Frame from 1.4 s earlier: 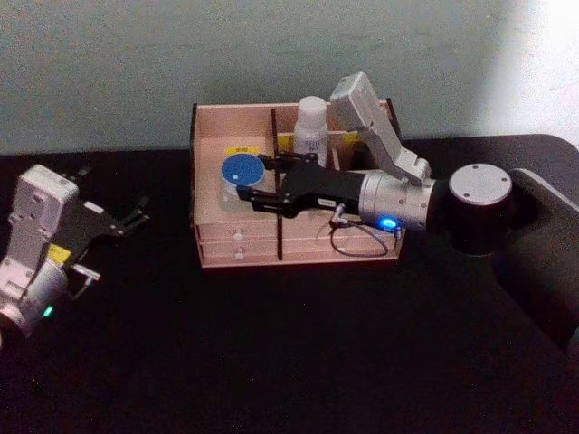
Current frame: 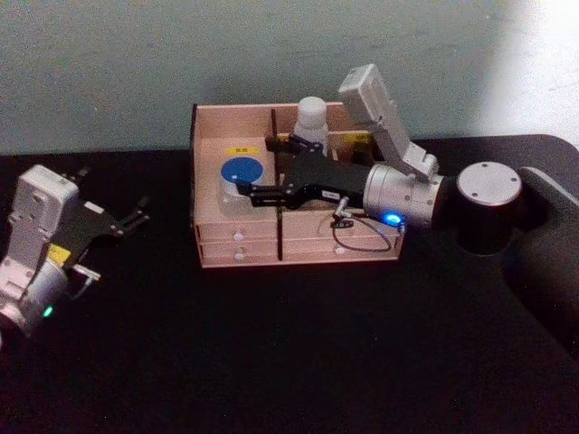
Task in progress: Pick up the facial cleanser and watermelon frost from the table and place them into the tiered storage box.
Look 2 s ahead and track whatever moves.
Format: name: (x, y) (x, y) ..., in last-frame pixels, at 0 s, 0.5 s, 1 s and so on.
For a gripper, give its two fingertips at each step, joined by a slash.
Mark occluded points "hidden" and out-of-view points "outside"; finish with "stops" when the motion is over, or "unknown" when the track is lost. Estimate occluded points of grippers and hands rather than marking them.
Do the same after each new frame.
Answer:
robot's right gripper: (240, 182)/(268, 141) (278, 185)/(310, 140) (393, 196)/(438, 158) (461, 183)/(521, 170) (455, 205)/(511, 197)

